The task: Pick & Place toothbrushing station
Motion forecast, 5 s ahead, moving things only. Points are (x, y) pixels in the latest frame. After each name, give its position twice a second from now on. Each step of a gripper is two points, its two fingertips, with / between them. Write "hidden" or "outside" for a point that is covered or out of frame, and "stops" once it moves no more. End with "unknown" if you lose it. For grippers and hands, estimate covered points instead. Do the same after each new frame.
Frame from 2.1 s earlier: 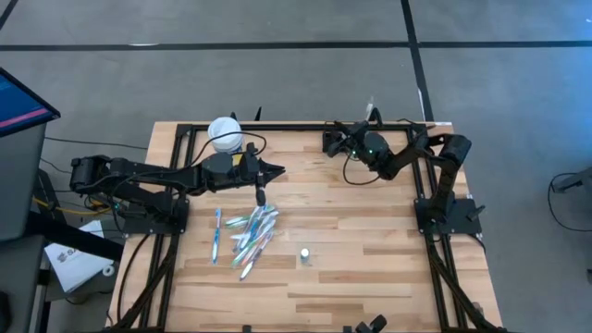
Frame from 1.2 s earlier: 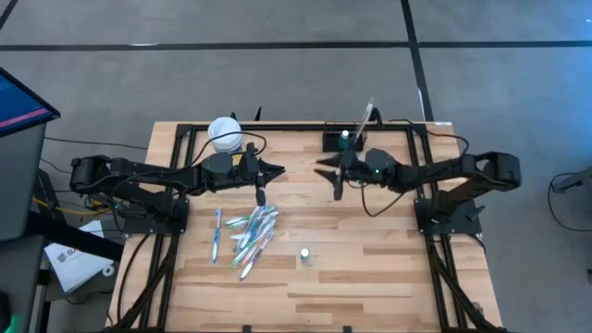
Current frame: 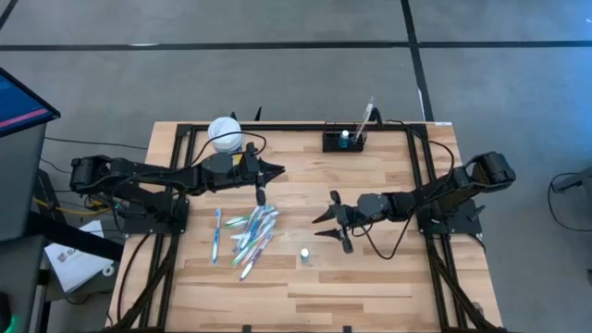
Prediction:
small mouthwash bottle: (304, 255) (304, 255) (304, 255) (304, 255) (303, 254) (303, 254) (302, 254) (300, 250) (301, 240) (306, 219) (314, 192)
robot's right gripper: (315, 234)/(313, 224) (317, 241)/(314, 231) (308, 249)/(305, 239) (307, 253)/(304, 242) (302, 258)/(299, 247) (302, 256)/(299, 248) (301, 254)/(300, 249) (301, 251)/(299, 246) (301, 240)/(300, 235) (304, 217)/(304, 212) (314, 187)/(315, 182)

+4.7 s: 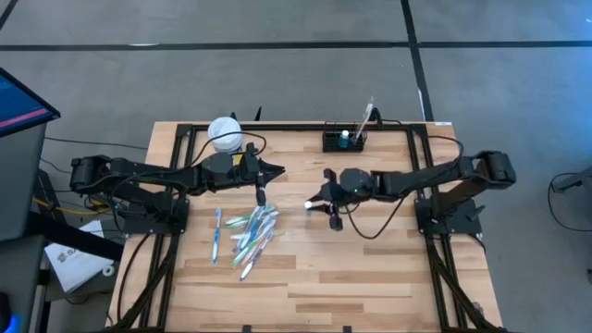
small mouthwash bottle: (308, 209) (318, 181) (326, 159) (331, 154) (343, 139) (349, 127) (348, 126) (350, 125) (347, 128) stops
robot's right gripper: (308, 207)/(308, 202) (317, 177)/(318, 173) (326, 156)/(328, 151) (330, 155)/(333, 151) (346, 134)/(349, 131) (350, 123)/(353, 120) (349, 120)/(353, 119) (351, 120)/(355, 118) (346, 123)/(350, 122) stops

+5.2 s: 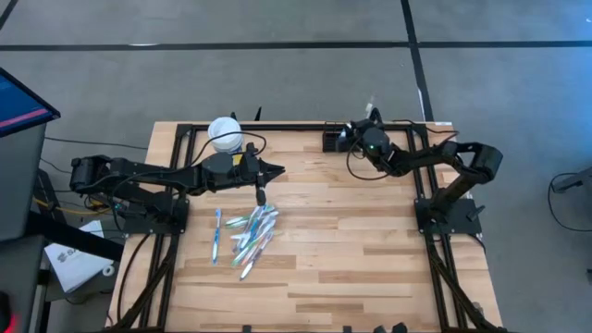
robot's left gripper: (284, 167)/(285, 169) (284, 173)/(285, 175) (274, 210)/(274, 212) (260, 211)/(261, 215) (257, 218)/(259, 223) (258, 217)/(260, 222) (258, 214)/(260, 220) (257, 210)/(260, 216) (257, 211)/(259, 216) (259, 214)/(259, 214) (262, 204)/(262, 204)
robot's right gripper: (344, 124)/(349, 122) (328, 132)/(333, 128) (318, 137)/(323, 133) stops

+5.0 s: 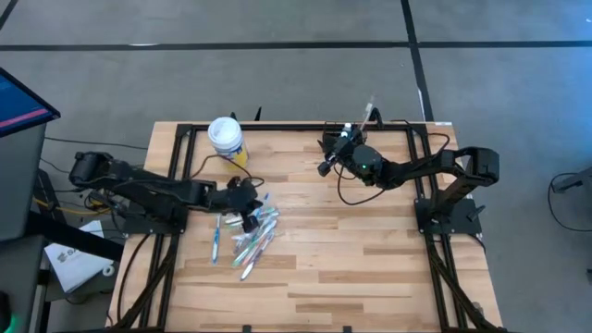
wrapped blue toothbrush: (256, 216) (267, 198) (277, 181) (284, 169) (288, 167) (291, 165) (291, 167) (292, 166) (293, 162) (298, 152) (312, 132)
robot's left gripper: (262, 204)/(262, 204) (272, 190)/(272, 190) (278, 167)/(278, 167) (287, 153)/(287, 153) (291, 155)/(291, 155) (292, 157)/(292, 157) (292, 158)/(292, 158) (292, 158)/(292, 158) (292, 157)/(292, 158) (290, 153)/(290, 154) (291, 159)/(291, 159)
robot's right gripper: (318, 140)/(323, 136) (318, 140)/(323, 136) (319, 139)/(324, 134) (319, 140)/(323, 135) (308, 156)/(310, 150) (297, 162)/(299, 155) (295, 161)/(296, 154) (295, 157)/(295, 157) (296, 152)/(296, 152) (301, 144)/(301, 144) (319, 117)/(319, 117)

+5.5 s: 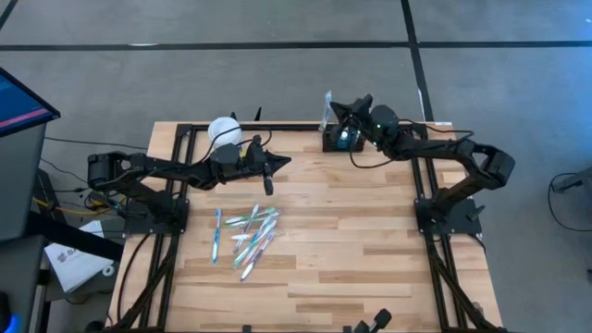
robot's left gripper: (291, 159)/(291, 159) (291, 159)/(291, 159) (291, 159)/(291, 159) (291, 159)/(291, 159) (291, 159)/(291, 159) (291, 159)/(291, 159) (292, 168)/(292, 168) (285, 202)/(285, 202) (269, 215)/(269, 215) (256, 208)/(258, 212) (249, 208)/(252, 213)
robot's right gripper: (331, 103)/(331, 103) (337, 101)/(337, 101) (337, 103)/(337, 103) (332, 110)/(332, 110) (330, 113)/(330, 113) (333, 111)/(335, 109) (330, 117)/(335, 112) (328, 131)/(332, 126) (325, 136)/(329, 131) stops

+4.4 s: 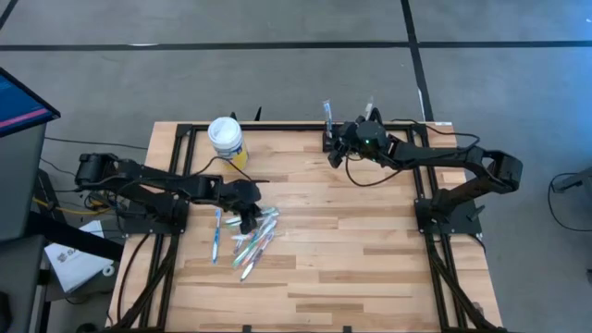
wrapped lavender toothbrush: (247, 228) (247, 228) (247, 228) (247, 228) (240, 221) (247, 214) (265, 196) (273, 183) (282, 171) (292, 168) (302, 164)
wrapped light blue toothbrush: (216, 236) (216, 236) (216, 236) (216, 236) (205, 229) stops
wrapped purple toothbrush: (257, 256) (257, 256) (257, 256) (257, 256) (256, 259) (258, 260) (264, 265) stops
wrapped green toothbrush: (253, 243) (253, 243) (253, 243) (253, 243) (253, 244) (256, 245) (267, 246) (271, 248) stops
wrapped orange toothbrush: (258, 245) (258, 245) (258, 245) (258, 245) (257, 246) (260, 246) (272, 248) (275, 249) stops
wrapped blue toothbrush: (258, 235) (258, 235) (258, 235) (258, 235) (258, 235) (260, 237) (270, 241) (274, 242) stops
wrapped pink toothbrush: (257, 235) (257, 235) (257, 235) (257, 235) (255, 233) (258, 234) (274, 234) stops
robot's left gripper: (260, 211)/(261, 215) (250, 208)/(252, 212) (250, 210)/(252, 214) (250, 212)/(253, 216) (253, 213)/(253, 214) (258, 204)/(258, 204) (272, 188)/(272, 189) (278, 174)/(278, 175) (284, 164)/(284, 164) (292, 154)/(292, 154) (307, 156)/(307, 156)
robot's right gripper: (325, 137)/(330, 131) (325, 138)/(330, 133) (325, 138)/(330, 133) (326, 138)/(330, 133) (325, 138)/(330, 133) (325, 138)/(330, 133) (318, 146)/(321, 141) (309, 157)/(310, 150) (305, 164)/(306, 156) stops

